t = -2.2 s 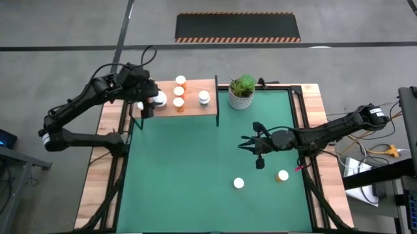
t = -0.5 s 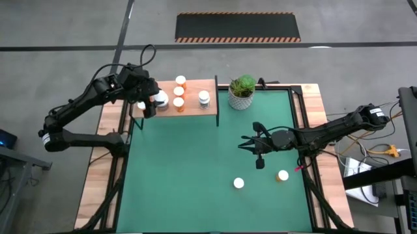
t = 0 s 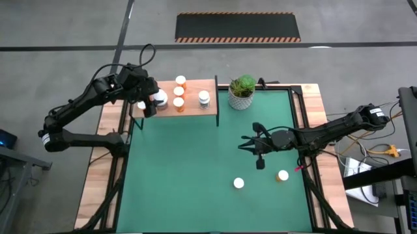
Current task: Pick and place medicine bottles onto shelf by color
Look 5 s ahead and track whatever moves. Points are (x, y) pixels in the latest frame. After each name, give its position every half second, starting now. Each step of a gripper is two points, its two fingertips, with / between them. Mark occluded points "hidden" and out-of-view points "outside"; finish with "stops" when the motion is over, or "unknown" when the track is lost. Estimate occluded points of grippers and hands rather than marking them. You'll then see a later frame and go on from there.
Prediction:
robot's left gripper: (160, 90)/(163, 100) (160, 89)/(163, 100) (159, 84)/(162, 98) (156, 84)/(158, 91) (158, 92)/(158, 92) (160, 92)/(160, 92) (161, 99)/(161, 99) (168, 107)/(168, 107) (154, 105)/(154, 105) (155, 103)/(155, 103) (151, 98)/(151, 98)
robot's right gripper: (238, 148)/(238, 147) (238, 148)/(238, 148) (238, 148)/(238, 148) (238, 148)/(238, 148) (238, 148)/(238, 148) (238, 148)/(238, 148) (236, 143)/(236, 143) (213, 113)/(213, 113) (188, 89)/(188, 89) (170, 84)/(170, 84) (164, 88)/(164, 88)

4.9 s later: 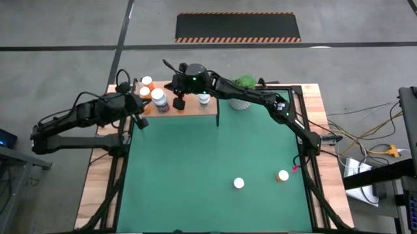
small white medicine bottle: (204, 99) (204, 99) (204, 99) (204, 99) (204, 99) (203, 99) (202, 100) (200, 100) (198, 101) (196, 102) (194, 103)
robot's left gripper: (151, 99)/(151, 99) (152, 97)/(152, 97) (153, 97)/(153, 97) (151, 97)/(151, 97) (161, 104)/(161, 104) (168, 103)/(168, 103) stops
robot's right gripper: (165, 85)/(165, 85) (166, 91)/(166, 91) (166, 92)/(166, 92) (171, 90)/(171, 89) (191, 97)/(191, 97) (207, 95)/(207, 95) (213, 94)/(213, 94) (207, 98)/(207, 98) (206, 97)/(206, 97) (202, 98)/(202, 97) (200, 100)/(200, 100)

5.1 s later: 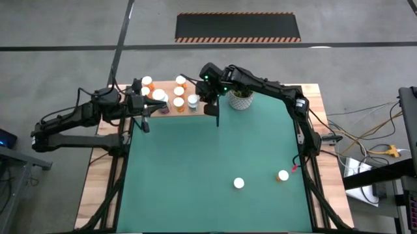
orange pill bottle with white cap: (238, 183) (238, 183) (238, 183) (238, 183) (238, 183) (238, 183) (238, 183) (238, 183) (238, 183) (236, 183) (220, 150)
robot's left gripper: (166, 103)/(166, 103) (167, 102)/(167, 102) (179, 119)/(179, 119) (189, 156)/(189, 156) (197, 160)/(197, 160) (194, 158)/(194, 158) (193, 159)/(193, 159) (190, 157)/(190, 157) (187, 155)/(187, 155) (186, 156)/(186, 156) (179, 149)/(179, 149)
robot's right gripper: (200, 100)/(200, 100) (203, 98)/(203, 98) (220, 132)/(220, 132) (233, 162)/(233, 161) (238, 178)/(236, 173) (243, 187)/(239, 173) (244, 188)/(241, 176) (240, 186)/(238, 173) (238, 190)/(236, 178) (235, 187)/(234, 179) (218, 155)/(218, 145)

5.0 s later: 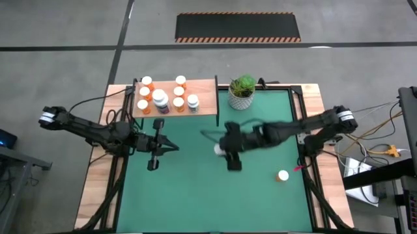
orange pill bottle with white cap: (220, 150) (215, 96) (207, 86) (207, 88) stops
robot's left gripper: (179, 149)/(179, 149) (170, 140)/(170, 140) (171, 131)/(171, 131) (169, 131)/(169, 131) (169, 131)/(169, 131) (169, 131)/(169, 131) (169, 131)/(169, 131) (170, 131)/(170, 131) (170, 131)/(170, 131) (171, 135)/(171, 135) (172, 138)/(172, 138)
robot's right gripper: (218, 155)/(218, 145) (212, 99)/(215, 90) (203, 86)/(205, 78) (205, 89)/(207, 82) (205, 90)/(208, 83) (205, 91)/(208, 82) (208, 95)/(211, 88) (213, 122)/(215, 113) (227, 142)/(232, 135) (248, 154)/(255, 146) (270, 160)/(280, 157)

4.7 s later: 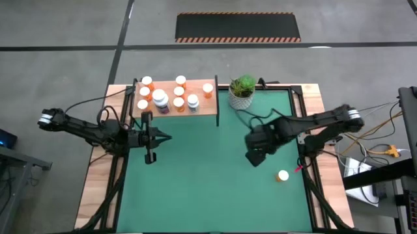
orange pill bottle with white cap: (282, 176) (282, 176) (282, 176) (282, 176) (281, 177) (273, 174) (260, 164) hidden hidden hidden hidden
robot's left gripper: (172, 138)/(172, 138) (172, 138)/(172, 138) (172, 138)/(172, 138) (172, 139)/(172, 139) (172, 138)/(172, 138) (172, 138)/(172, 138) (173, 138)/(173, 138) (170, 130)/(170, 130) stops
robot's right gripper: (257, 157)/(265, 150) (274, 167)/(285, 164) (277, 177)/(291, 173) (277, 180)/(290, 177) (279, 179)/(287, 177) (270, 180)/(278, 178) (254, 168)/(262, 164) (244, 150)/(250, 144) (229, 133)/(235, 128) (213, 112)/(218, 107) (213, 108)/(218, 102)

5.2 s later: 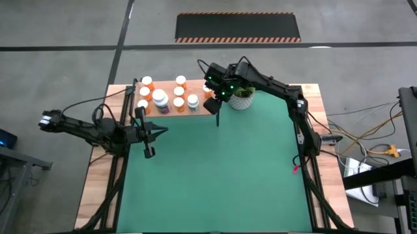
robot's right gripper: (212, 107)/(217, 101) (211, 107)/(216, 102) (210, 107)/(216, 101) (210, 108)/(216, 100) (210, 107)/(216, 101) (212, 106)/(214, 99) (212, 105)/(211, 97) (212, 104)/(211, 95) (213, 103)/(211, 94) (213, 104)/(211, 92) (212, 91)/(212, 90)

